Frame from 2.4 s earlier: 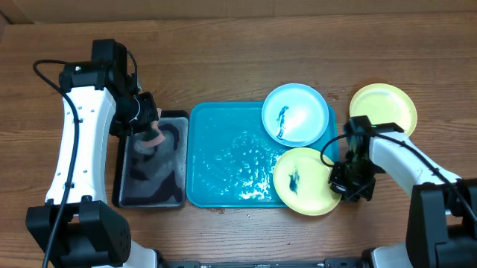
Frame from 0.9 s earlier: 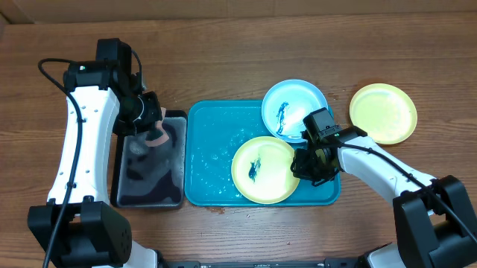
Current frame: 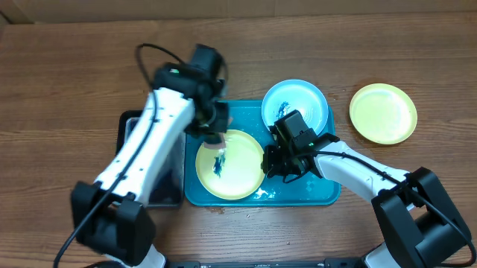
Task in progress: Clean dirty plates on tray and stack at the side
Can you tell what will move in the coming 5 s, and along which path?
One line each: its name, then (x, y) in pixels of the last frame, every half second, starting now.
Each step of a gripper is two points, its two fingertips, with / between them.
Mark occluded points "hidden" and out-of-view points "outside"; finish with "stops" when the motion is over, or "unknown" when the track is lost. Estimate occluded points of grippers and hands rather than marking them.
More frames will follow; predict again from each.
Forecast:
yellow plate with blue smear: (230, 165) (245, 167) (248, 163) (246, 161) (245, 159) (242, 159) (239, 162) stops
pink sponge: (215, 138) (202, 150) (161, 151) (180, 149) (198, 146) (212, 149) (218, 159) (217, 162) (225, 168) (230, 175) (220, 175)
robot's left gripper: (215, 131)/(215, 131) (205, 143)/(205, 143) (157, 146)/(158, 146) (156, 155)/(156, 155) (160, 141)/(161, 141) (223, 152)/(223, 152) (216, 151)/(216, 151) (217, 149)/(218, 149) (222, 159)/(222, 159) (240, 177)/(240, 177) (204, 168)/(204, 168)
robot's right gripper: (264, 167)/(264, 167) (279, 160)/(279, 160) (282, 163)/(283, 162) (284, 165)/(284, 165) (282, 161)/(282, 161) (275, 155)/(275, 155) (272, 162)/(272, 162) (270, 163)/(270, 163) (270, 163)/(270, 163) (270, 164)/(270, 164) (267, 166)/(267, 166)

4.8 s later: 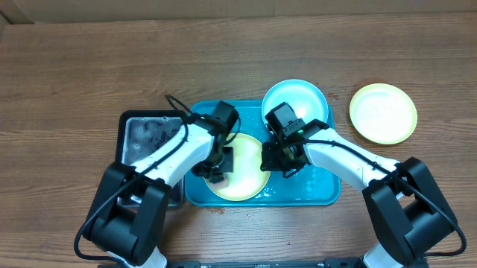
yellow plate with blue smear: (237, 167) (240, 163) (236, 164) (233, 169) (231, 169) (228, 170) (228, 170) (236, 158) (241, 149) (241, 146) (239, 128)
pink sponge: (218, 177) (222, 171) (241, 167) (254, 177) (234, 173) (214, 168) (205, 157) (186, 144) (168, 137) (155, 133) (148, 142)
robot's left gripper: (213, 173)/(213, 173) (219, 163)/(220, 163) (242, 164)/(242, 164) (254, 171)/(254, 171) (226, 171)/(226, 171) (201, 168)/(201, 168) (210, 146)/(210, 146) (184, 137)/(184, 137) (163, 131)/(163, 131) (154, 125)/(154, 125) (143, 138)/(143, 138)
robot's right gripper: (269, 165)/(270, 165) (271, 165)/(272, 165) (268, 165)/(268, 165) (266, 168)/(266, 168) (261, 169)/(262, 169) (261, 170)/(261, 170) (262, 170)/(262, 170) (271, 161)/(271, 161) (273, 125)/(273, 125) (266, 126)/(266, 126) (267, 113)/(267, 113)

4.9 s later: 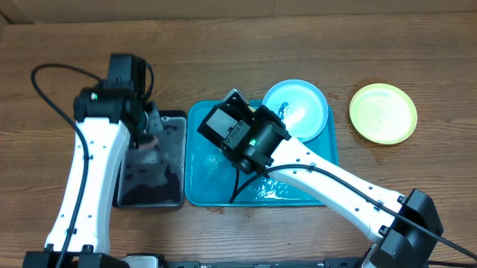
yellow plate with blue smear: (240, 133) (234, 109) (235, 105) (235, 113) (238, 123) (265, 115) (315, 112) (364, 110) (384, 111) stops
pink sponge: (148, 139) (148, 155) (143, 155) stops
robot's left gripper: (142, 131)/(142, 131) (143, 148)/(144, 148) (132, 148)/(132, 148) (135, 146)/(135, 146) stops
robot's right gripper: (267, 119)/(267, 119) (248, 101)/(248, 101) (242, 107)/(242, 107) (254, 98)/(254, 98) (265, 131)/(265, 131) (327, 99)/(327, 99) (426, 116)/(426, 117) (403, 125)/(407, 131) (399, 115)/(409, 126) (329, 88)/(347, 91) (315, 101)/(330, 103)

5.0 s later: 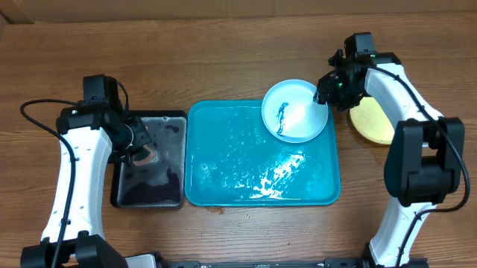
light blue plate: (295, 111) (294, 111) (282, 119) (267, 131) (250, 147) (249, 147) (244, 146) (241, 146) stops
pink sponge: (143, 155) (142, 156) (142, 156) (144, 164) (149, 183) (154, 184) (183, 158) (207, 145) (222, 153) (249, 159) (225, 144)
robot's left gripper: (138, 147)/(139, 147) (138, 148)/(139, 148) (138, 148)/(139, 148) (137, 154)/(137, 154) (144, 173)/(144, 173) (148, 179)/(148, 179) (159, 148)/(159, 148) (215, 142)/(215, 142) (221, 151)/(221, 151) (250, 157)/(250, 157) (220, 141)/(220, 141)
robot's right gripper: (315, 101)/(330, 103) (315, 103)/(324, 105) (319, 110)/(319, 110) (292, 140)/(293, 140) (281, 147)/(282, 147) (281, 147)/(281, 147) (279, 143)/(279, 143) (271, 147)/(271, 147) stops

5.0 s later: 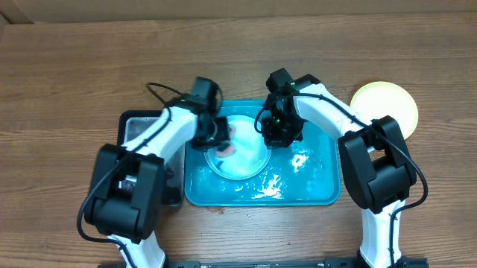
light blue plate: (238, 147) (238, 147) (238, 147) (236, 148) (234, 149) (243, 155) (245, 155) (236, 152) (235, 151) (238, 151) (250, 140)
pink sponge: (225, 144) (237, 144) (247, 150) (229, 151) (212, 154) (228, 166) (253, 166) (233, 163) (215, 154) (204, 142) (190, 135)
robot's left gripper: (220, 141)/(220, 141) (227, 138)/(227, 138) (252, 145)/(252, 145) (235, 144)/(235, 144) (207, 148)/(207, 148) (232, 160)/(232, 160) (258, 161)/(258, 161) (231, 158)/(231, 158) (208, 150)/(209, 150) (205, 130)/(205, 130) (184, 127)/(185, 127)
robot's right gripper: (270, 149)/(271, 149) (271, 149)/(271, 149) (271, 149)/(271, 149) (270, 150)/(270, 150) (268, 150)/(268, 150) (274, 149)/(274, 149) (276, 149)/(276, 149) (268, 152)/(268, 152) (268, 152)/(268, 152) (270, 150)/(270, 150) (286, 124)/(287, 124)

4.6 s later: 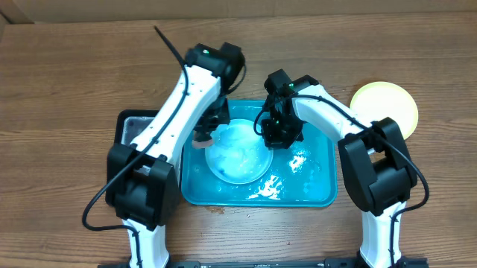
light blue plate: (239, 151) (253, 137) (260, 126) (258, 134) (254, 147) (253, 148) (253, 149) (250, 150) (250, 152) (249, 154) (250, 156)
pink sponge: (202, 139) (187, 134) (182, 147) (206, 156) (231, 155) (237, 153) (255, 157) (230, 153) (209, 130) (168, 158) (152, 169)
robot's left gripper: (199, 131)/(200, 131) (184, 123)/(184, 123) (169, 145)/(169, 145) (205, 142)/(205, 142) (233, 148)/(233, 148) (239, 146)/(239, 146) (260, 155)/(260, 155) (230, 145)/(230, 145) (205, 122)/(205, 122) (156, 150)/(156, 150) (147, 162)/(149, 161)
robot's right gripper: (272, 148)/(272, 148) (290, 123)/(290, 123) (297, 124)/(297, 124) (291, 152)/(291, 152) (284, 161)/(284, 161) (283, 162)/(283, 162) stops

